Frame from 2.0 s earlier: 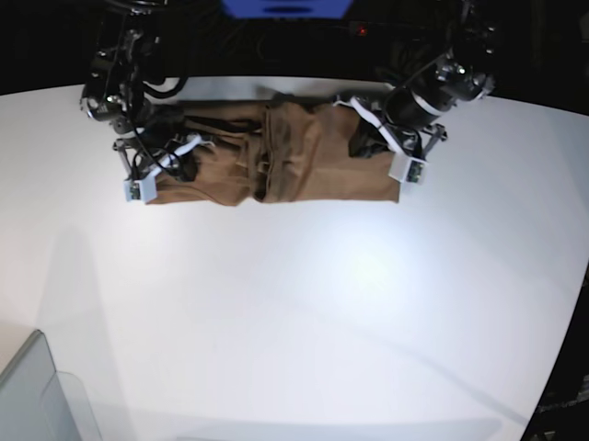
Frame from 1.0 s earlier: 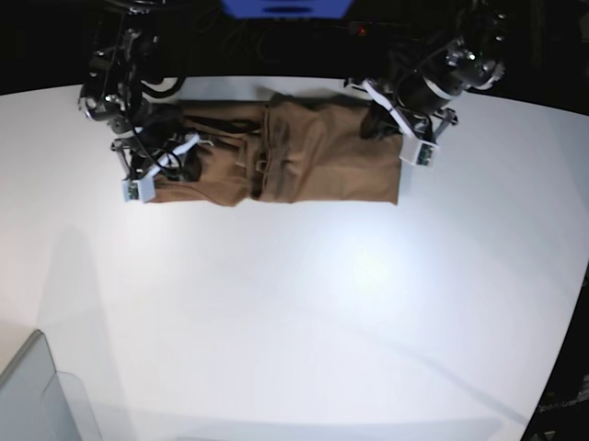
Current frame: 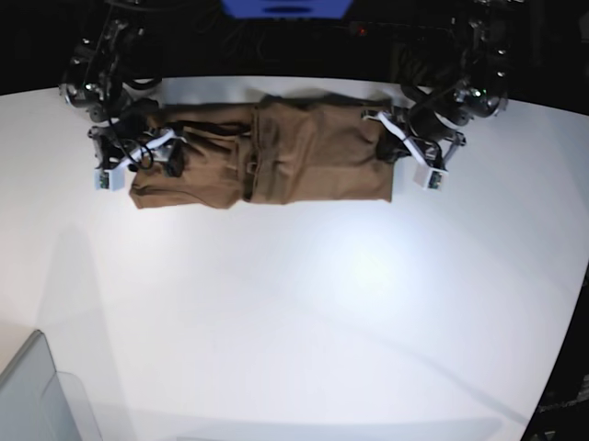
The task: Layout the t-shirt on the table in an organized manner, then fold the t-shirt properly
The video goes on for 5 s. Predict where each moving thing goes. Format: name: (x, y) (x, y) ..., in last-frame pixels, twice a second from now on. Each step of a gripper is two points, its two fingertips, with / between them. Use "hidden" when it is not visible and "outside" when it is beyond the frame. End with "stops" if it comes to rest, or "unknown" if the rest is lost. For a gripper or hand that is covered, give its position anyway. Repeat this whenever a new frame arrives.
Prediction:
brown t-shirt: (264, 152) (267, 153) (274, 152) (281, 151) (299, 153) (327, 158) (326, 159) (325, 161) (328, 163) stops
robot's left gripper: (379, 156)/(379, 156) (379, 156)/(379, 156) (411, 172)/(411, 172) (438, 167)/(438, 167) (387, 170)/(386, 170) (383, 171)/(383, 171) (385, 167)/(385, 167) (428, 152)/(427, 152) (469, 142)/(468, 142) (464, 155)/(463, 155) (486, 143)/(486, 143)
robot's right gripper: (179, 166)/(148, 162) (169, 163)/(162, 162) (159, 160)/(155, 159) (161, 164)/(157, 163) (244, 154)/(239, 155) (333, 176)/(329, 179) (357, 166)/(353, 168) (360, 165)/(345, 175) (374, 177)/(345, 198) (361, 162)/(333, 181) (415, 125)/(394, 148)

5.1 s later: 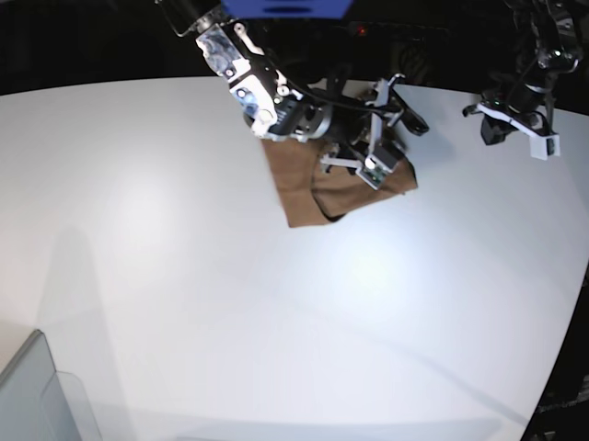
brown t-shirt: (333, 164) (333, 163) (333, 163) (332, 163) (322, 171) (312, 178) (270, 182) (235, 182) (235, 180) (237, 184) (239, 188)
robot's left gripper: (486, 140)/(486, 141) (468, 142)/(460, 143) (421, 147)/(385, 148) (394, 156)/(362, 162) (363, 160)/(355, 162) (359, 173)/(354, 174) (321, 214)/(315, 209) (247, 211)/(246, 203) (231, 209)/(233, 202) (232, 231)/(240, 205) (217, 254)/(228, 227)
robot's right gripper: (422, 127)/(401, 151) (373, 174)/(347, 195) (290, 193)/(261, 206) (275, 184)/(246, 198) (276, 184)/(247, 198) (289, 179)/(261, 194) (143, 205)/(115, 206) (75, 173)/(49, 166) (67, 166)/(43, 158) (70, 168)/(46, 159) (77, 170)/(52, 162)

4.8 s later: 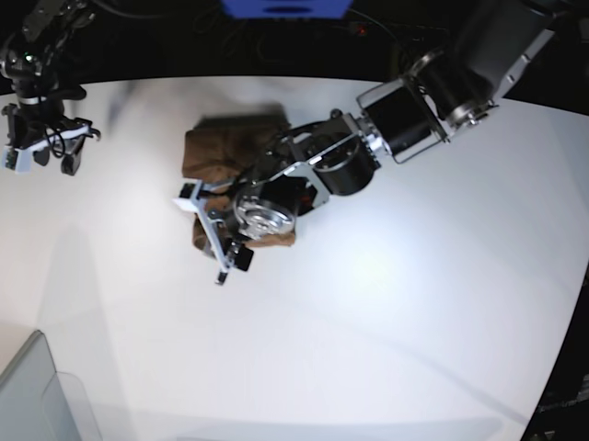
robot's left gripper: (226, 244)/(237, 218) (234, 261)/(245, 235) (237, 282)/(239, 250) (286, 303)/(275, 272) (499, 263)/(472, 251) (533, 193)/(506, 182) (548, 153)/(522, 146) (561, 137)/(535, 132) (561, 132)/(534, 126) (555, 135)/(528, 130) (526, 86)/(513, 84)
robot's right gripper: (74, 170)/(49, 161) (77, 169)/(52, 160) (77, 168)/(52, 160) (80, 168)/(55, 160) (186, 205)/(174, 206) (241, 237)/(240, 238) (239, 232)/(239, 232) (235, 254)/(234, 255) (234, 254)/(233, 255) (197, 251)/(197, 251) (101, 134)/(100, 134)

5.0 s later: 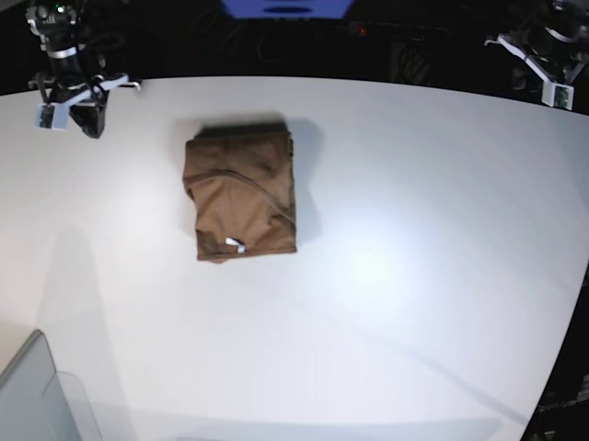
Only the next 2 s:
robot's left gripper: (526, 86)/(513, 84) (492, 49)/(492, 49) (429, 32)/(429, 32) (401, 41)/(401, 41) (393, 58)/(393, 58)
robot's right gripper: (101, 134)/(100, 134) (81, 57)/(80, 57) (125, 35)/(124, 35) (163, 31)/(162, 31) (169, 31)/(168, 31)

